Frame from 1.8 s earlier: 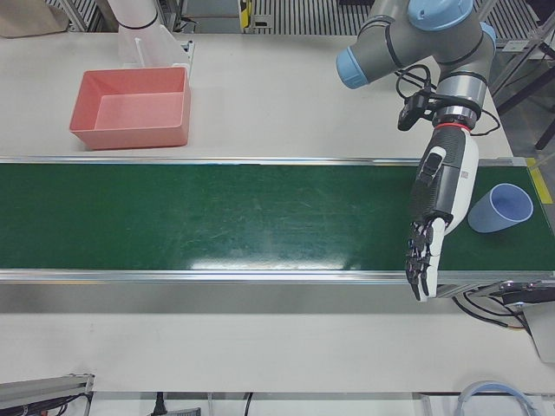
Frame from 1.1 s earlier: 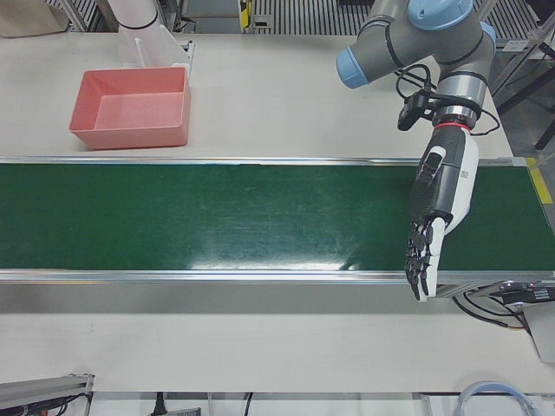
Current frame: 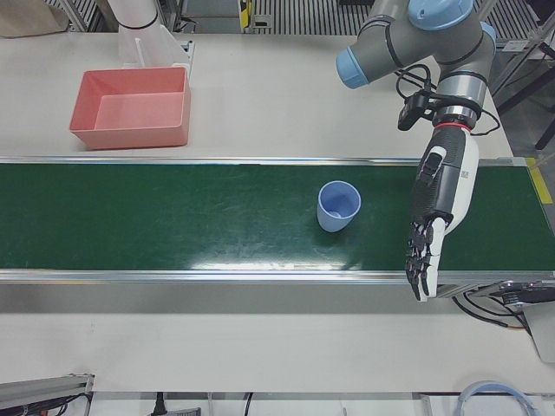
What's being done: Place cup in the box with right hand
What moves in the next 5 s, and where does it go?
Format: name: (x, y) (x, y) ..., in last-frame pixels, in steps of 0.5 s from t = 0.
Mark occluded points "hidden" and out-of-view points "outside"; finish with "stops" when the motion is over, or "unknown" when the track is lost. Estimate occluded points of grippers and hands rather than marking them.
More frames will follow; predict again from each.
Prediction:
blue plastic cup: (338, 205) (294, 205) (250, 205) (204, 205) (158, 205) (114, 205) (71, 205) hidden hidden hidden hidden

